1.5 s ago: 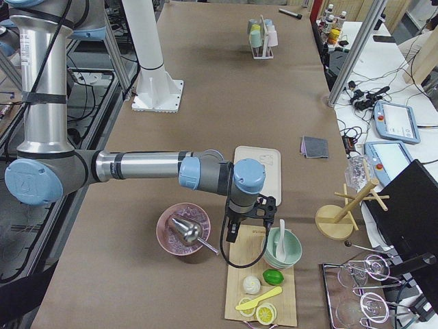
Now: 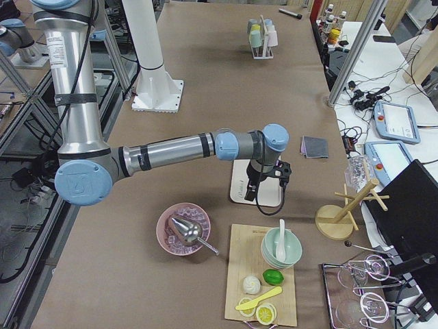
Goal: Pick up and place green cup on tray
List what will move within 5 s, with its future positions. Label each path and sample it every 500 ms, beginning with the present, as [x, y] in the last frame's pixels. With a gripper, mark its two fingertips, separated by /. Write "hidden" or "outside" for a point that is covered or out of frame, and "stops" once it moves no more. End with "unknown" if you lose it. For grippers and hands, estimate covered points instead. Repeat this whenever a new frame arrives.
robot's left gripper: outside outside outside outside outside/[252, 4] [257, 7]/[248, 14] [261, 11]/[248, 19] [254, 27]/[243, 31] [253, 32]/[245, 30] [255, 34]/[248, 30] [255, 40]/[248, 34]
robot's right gripper: [251, 180]/[247, 199] [259, 186]/[258, 204] [261, 188]/[260, 205] [259, 192]/[258, 208] [257, 193]/[256, 209] [255, 198]/[254, 208] [253, 200]/[253, 209] [252, 202]/[252, 211] [252, 205]/[252, 208] [253, 205]/[253, 206] [255, 203]/[255, 204]

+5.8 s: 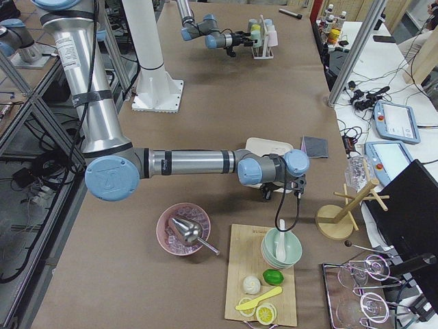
cream rectangular tray: [268, 164] [263, 141] [257, 117] [251, 98] [245, 89] [239, 86] [235, 88] stops
light green cup: [255, 39] [255, 39] [255, 39] [255, 39] [255, 39] [255, 39] [255, 39] [255, 39] [256, 38] [257, 33] [258, 27]
robot's left gripper: [257, 41]/[251, 35] [257, 43]/[250, 36] [257, 45]/[251, 38] [257, 45]/[251, 38] [257, 45]/[251, 38] [257, 44]/[251, 38] [258, 43]/[252, 37] [258, 43]/[252, 36] [258, 43]/[253, 37] [259, 41]/[255, 36] [259, 31]/[255, 27]
robot's right gripper: [262, 188]/[262, 189] [265, 171]/[265, 172] [259, 138]/[259, 139] [248, 114]/[248, 115] [240, 103]/[240, 103] [234, 100]/[234, 101] [231, 103]/[231, 104] [232, 104]/[232, 109] [243, 99]/[243, 113] [254, 109]/[257, 124] [249, 133]/[253, 149]

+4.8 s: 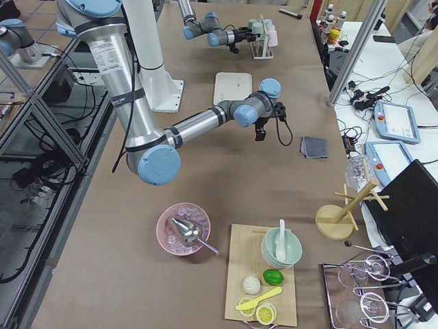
light green cup: [258, 31] [258, 21] [257, 23] [256, 33] [253, 44] [243, 59] [235, 71] [235, 75] [235, 79] [235, 83] [234, 86]
robot's left gripper: [260, 35]/[255, 31] [259, 26]/[255, 21] [262, 17]/[258, 15] [262, 24]/[258, 28] [258, 43]/[251, 51] [250, 64]/[240, 69] [237, 73]/[227, 75] [235, 79]/[226, 80] [240, 82]/[231, 84] stops
robot's right gripper: [253, 125]/[257, 140] [246, 147]/[251, 165] [242, 172]/[247, 191] [234, 190]/[238, 211] [232, 194]/[234, 217] stops

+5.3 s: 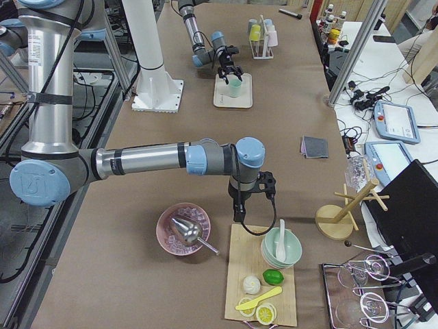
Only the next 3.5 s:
robot's left gripper: [241, 83]/[229, 84] [246, 78]/[233, 80] [270, 64]/[260, 71] [290, 34]/[285, 44] [284, 4]/[284, 12] [260, 2]/[264, 5] outside/[252, 3] outside/[250, 1]

